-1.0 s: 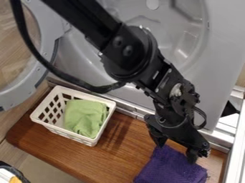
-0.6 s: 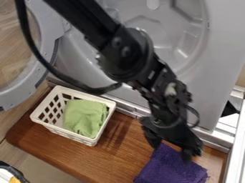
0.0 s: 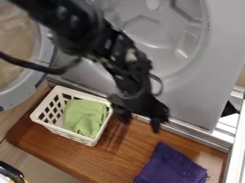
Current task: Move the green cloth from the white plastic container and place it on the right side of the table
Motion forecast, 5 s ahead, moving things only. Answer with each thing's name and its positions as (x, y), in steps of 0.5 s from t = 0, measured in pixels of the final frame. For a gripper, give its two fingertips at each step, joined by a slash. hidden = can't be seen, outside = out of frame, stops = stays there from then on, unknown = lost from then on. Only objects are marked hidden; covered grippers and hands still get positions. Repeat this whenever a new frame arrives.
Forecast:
green cloth: (86, 118) (86, 118) (86, 118) (86, 118) (85, 120) (83, 121) (81, 120) (82, 115) (89, 109) (114, 89) (139, 107)
black robot gripper: (126, 124)/(156, 133) (96, 109)/(124, 113) (77, 106)/(104, 106) (73, 119)/(98, 119) (72, 129)/(98, 130) (74, 129)/(91, 131) (75, 128)/(86, 131) (76, 118)/(88, 121) (82, 107)/(95, 111) (105, 86)/(118, 90) (129, 103)/(144, 109)

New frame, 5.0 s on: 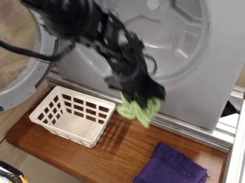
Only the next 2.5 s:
green cloth: (139, 107) (159, 142) (174, 164) (172, 164) (176, 162) (176, 161)
black robot gripper: (129, 103)/(144, 109) (151, 136)/(164, 144) (166, 160)/(178, 168) (161, 161)/(176, 172) (154, 159)/(181, 175) (152, 152)/(180, 170)

